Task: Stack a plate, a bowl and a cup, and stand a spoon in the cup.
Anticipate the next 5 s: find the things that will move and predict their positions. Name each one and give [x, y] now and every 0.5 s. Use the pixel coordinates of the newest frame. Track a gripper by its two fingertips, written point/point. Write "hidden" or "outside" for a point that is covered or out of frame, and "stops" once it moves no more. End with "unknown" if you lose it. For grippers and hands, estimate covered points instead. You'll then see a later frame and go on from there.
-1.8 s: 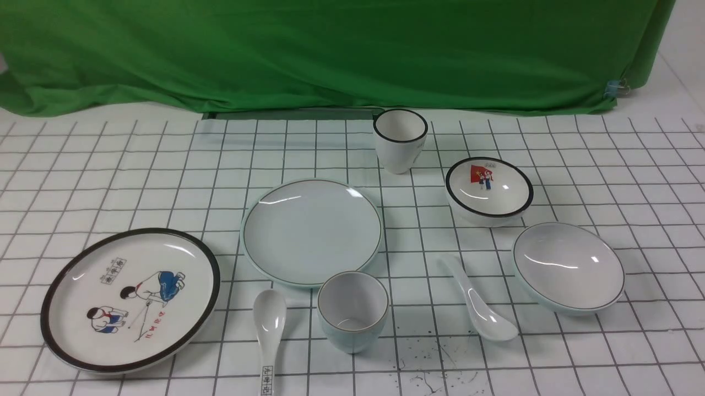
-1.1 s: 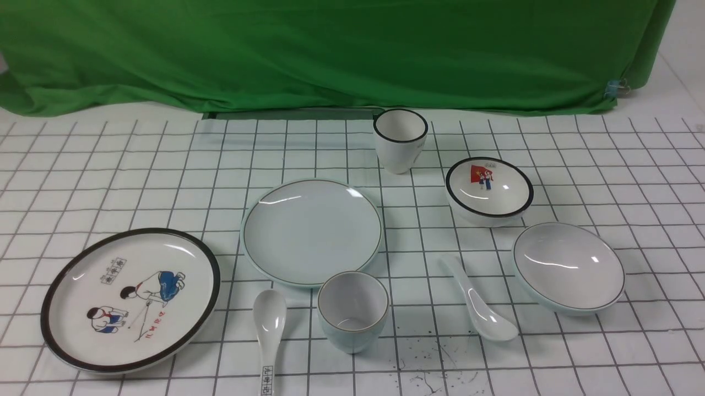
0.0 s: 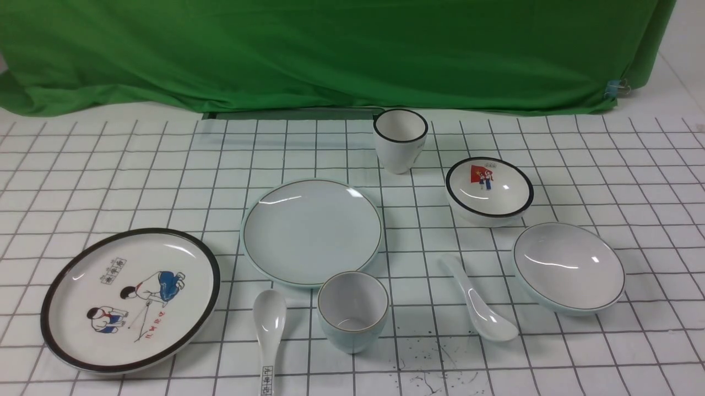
pale blue bowl: [568, 268] [568, 268] [568, 268] [568, 268] [570, 269] [556, 229] [442, 189] [317, 195] [304, 208] stops
robot's left gripper: outside outside [10, 218]/[10, 218] [204, 226]/[204, 226] [221, 224]/[221, 224] [228, 212]/[228, 212] [206, 208]/[206, 208] [99, 164]/[99, 164] [106, 157]/[106, 157] [107, 154]/[107, 154] [110, 151]/[110, 151]
robot's right gripper: outside outside outside [637, 245]/[641, 242] [588, 266]/[623, 254] [609, 241]/[614, 239] [447, 132]/[452, 130] [349, 174]/[354, 173] [342, 193]/[346, 192] [338, 194]/[355, 189] [404, 182]/[437, 158]

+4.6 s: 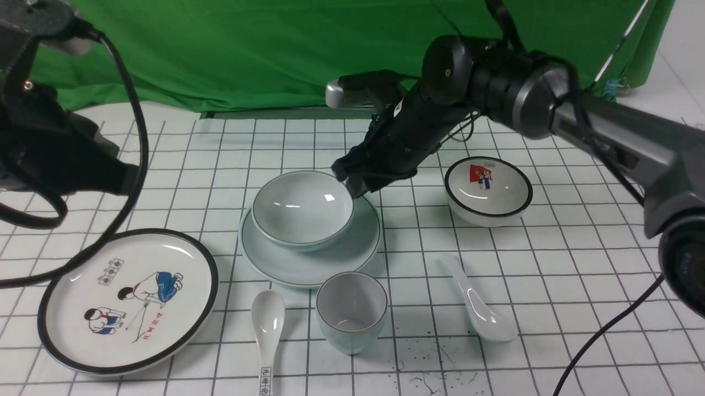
pale blue cup: [352, 311] [352, 311] [352, 311] [331, 218] [312, 189] [310, 196] [310, 194] [308, 194] stops
robot's right gripper: [353, 189]/[370, 183] [398, 207]/[431, 178] [357, 295]/[383, 262] [355, 246]/[360, 240] [320, 162]/[325, 157] [325, 175]/[331, 171] [325, 181]/[331, 178] [319, 188]/[338, 177] [381, 111]/[416, 84] [463, 252]/[496, 225] [455, 293]/[486, 271]

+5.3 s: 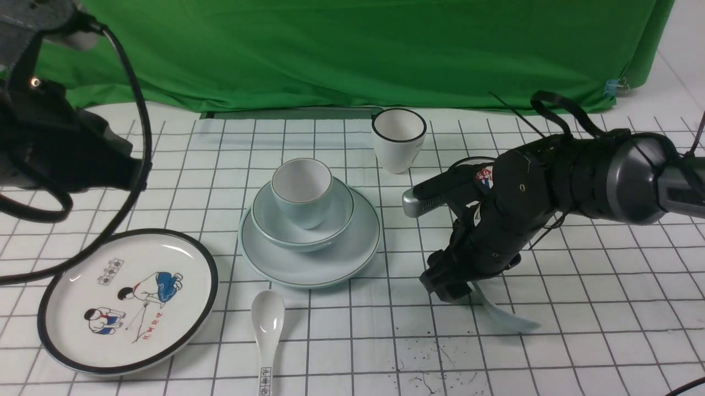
plain pale ceramic spoon: [492, 305] [487, 297] [435, 249] [346, 181] [292, 146] [293, 160] [293, 166] stops
robot's left gripper: [122, 152]/[122, 152] [122, 152]/[122, 152] [122, 152]/[122, 152] [122, 150]/[122, 150] [122, 149]/[122, 149] [122, 149]/[122, 149] [112, 144]/[112, 144] outside outside stops
robot's right gripper: [440, 291]/[470, 273] [452, 287]/[462, 281] [410, 120]/[422, 113] [277, 89]/[289, 81] [270, 106]/[283, 99] [272, 127]/[284, 121] [271, 117]/[287, 108] outside [584, 52]/[586, 50] [639, 44]/[647, 37] [674, 170]/[676, 169]

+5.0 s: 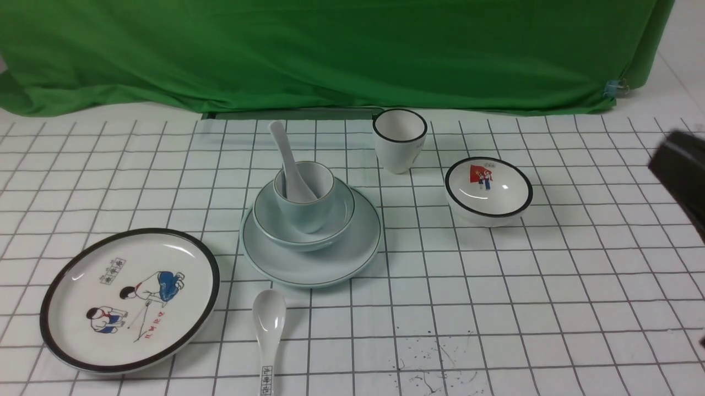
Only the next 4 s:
robot's left gripper: outside outside outside outside outside outside [17, 361]/[17, 361] stops
robot's right gripper: [670, 158]/[672, 157] outside outside outside outside outside outside stops

